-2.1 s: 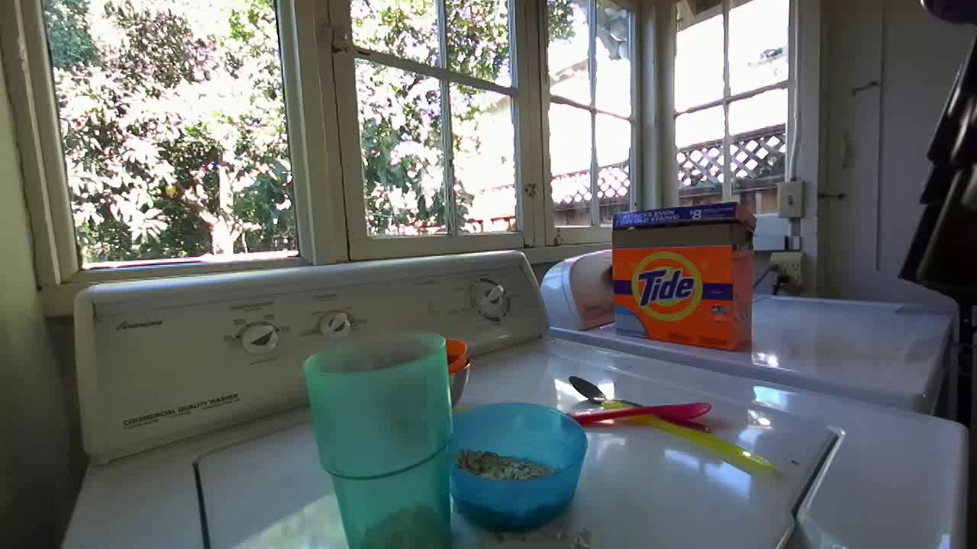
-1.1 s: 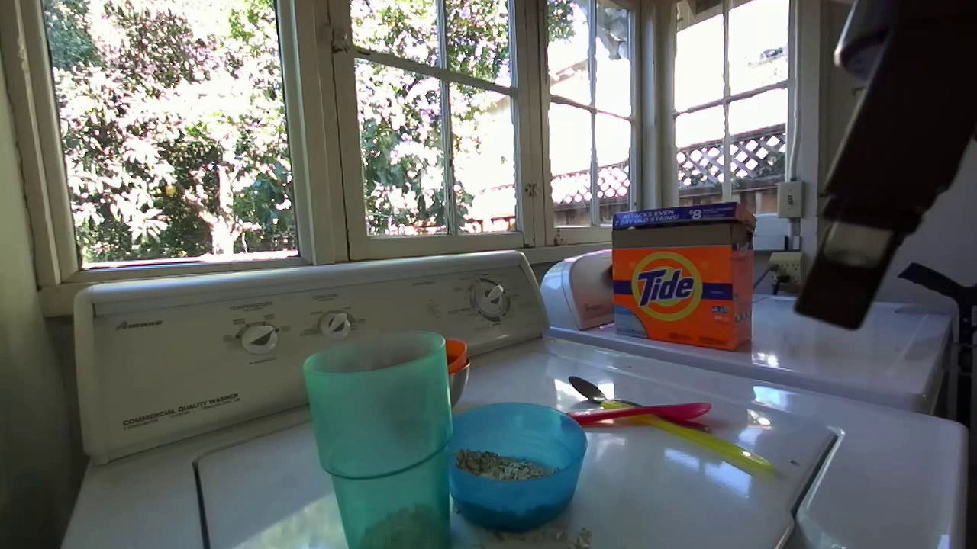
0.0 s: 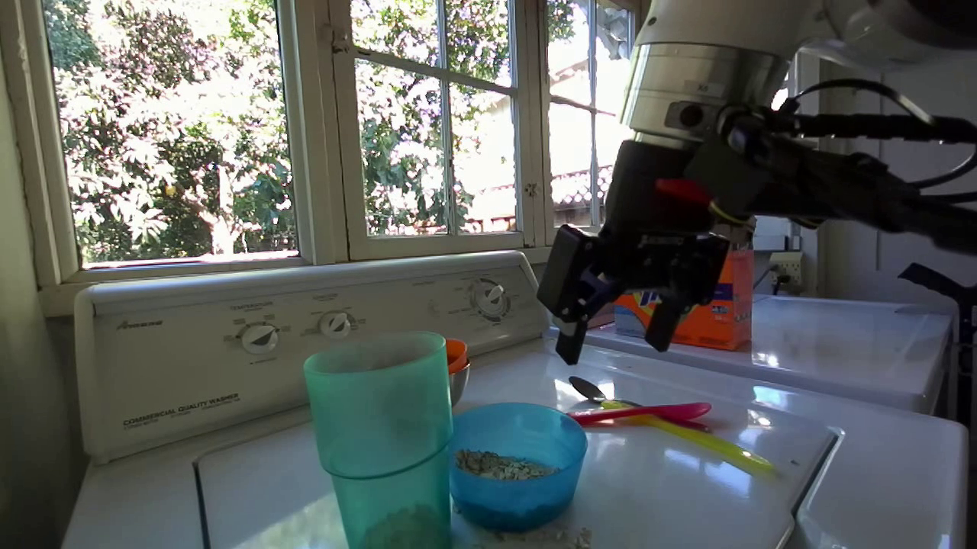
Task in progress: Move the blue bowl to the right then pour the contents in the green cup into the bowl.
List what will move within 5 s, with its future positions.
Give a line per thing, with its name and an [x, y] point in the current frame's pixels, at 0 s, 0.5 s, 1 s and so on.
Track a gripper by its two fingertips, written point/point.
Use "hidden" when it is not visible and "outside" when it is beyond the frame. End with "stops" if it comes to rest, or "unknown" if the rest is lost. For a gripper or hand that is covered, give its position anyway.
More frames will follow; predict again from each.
blue plastic bowl: [516, 465] [516, 465] [516, 465] [507, 460] [496, 441] [526, 409] [539, 401] stops
gripper: [650, 348]/[568, 359] [633, 364]/[548, 375] [606, 403]/[524, 415] [568, 446]/[527, 455] [540, 427]/[537, 428] [574, 400]/[571, 401] [601, 394]/[571, 398] [603, 330]/[529, 333] [623, 300]/[540, 295] [639, 319]/[545, 314] [672, 354]/[564, 349]

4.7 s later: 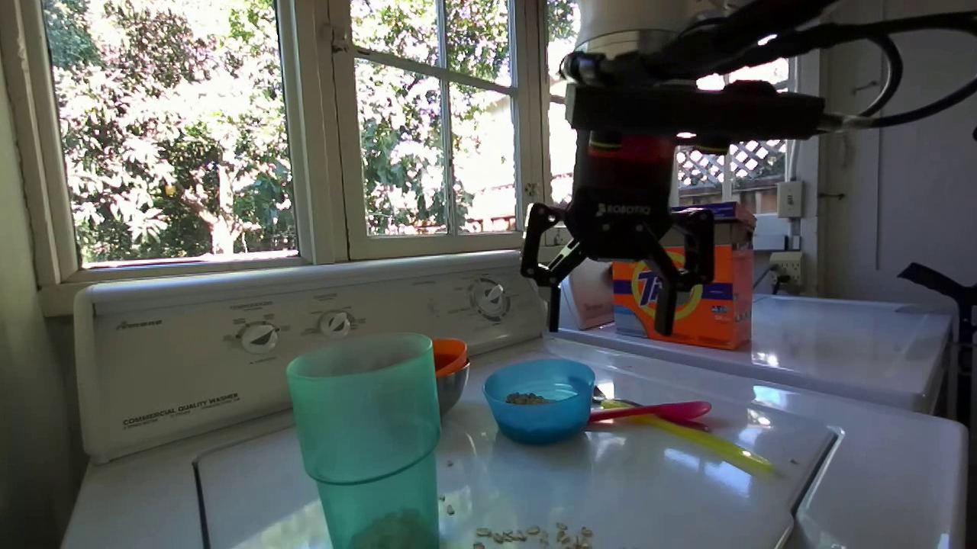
translucent green cup: [369, 453] [369, 453] [369, 453] [369, 453] [369, 453] [369, 453] [366, 454] [361, 455] [353, 458] [335, 456] [352, 420]
gripper: [659, 336]/[557, 332] [669, 374]/[560, 363] [643, 404]/[535, 381] [622, 426]/[519, 398] [544, 450]/[469, 419] [516, 495]/[436, 456] [493, 543]/[409, 494] outside/[369, 515] outside/[339, 519] outside/[331, 530] outside/[340, 521]

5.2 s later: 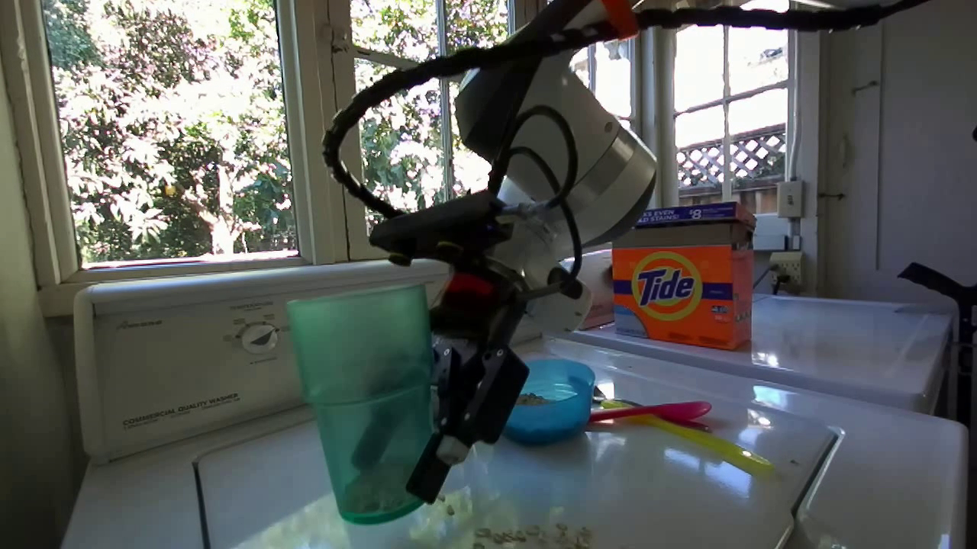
translucent green cup: [366, 400] [452, 279] [530, 263] [521, 282] [534, 279] [551, 289] [542, 291] [536, 290] [537, 289] [541, 286] [554, 266]
gripper: [415, 504]/[360, 477] [519, 378]/[437, 375] [600, 339]/[523, 339] [578, 334]/[519, 327] [594, 301]/[542, 296] [604, 274]/[555, 272] [593, 266]/[544, 262] [579, 258]/[531, 252] [581, 251]/[531, 247] [588, 250]/[538, 247] [611, 250]/[561, 248]

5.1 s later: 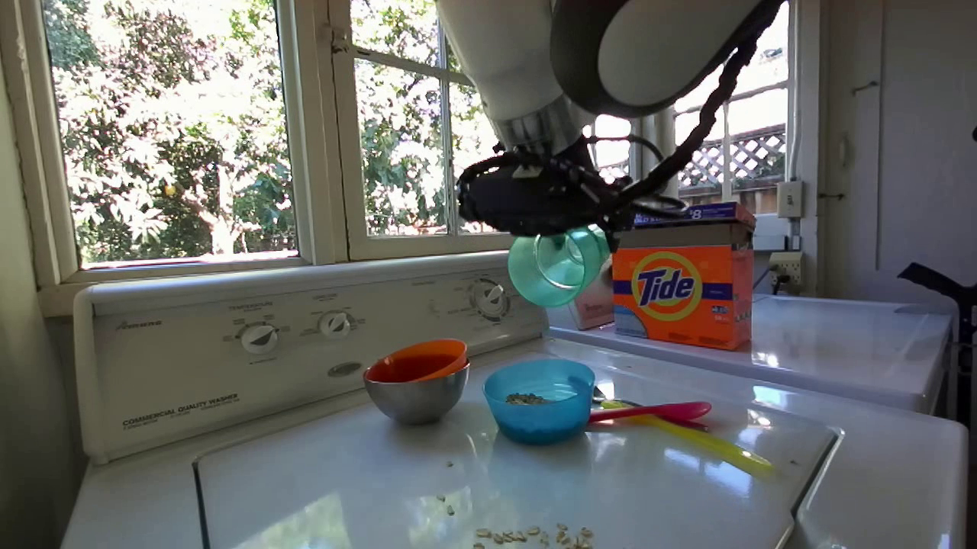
translucent green cup: [556, 264] [552, 199] [539, 156] [528, 129] [474, 203] [382, 366] [289, 387] [292, 411] [305, 439] [313, 442] [318, 442]
gripper: [612, 248]/[562, 245] [609, 229]/[553, 228] [585, 228]/[518, 224] [572, 238]/[480, 230] [554, 352]/[431, 341] [450, 504]/[326, 487] [342, 496]/[271, 464] [350, 512]/[295, 480] [359, 542]/[310, 509] [381, 516]/[317, 483] [459, 416]/[382, 400]

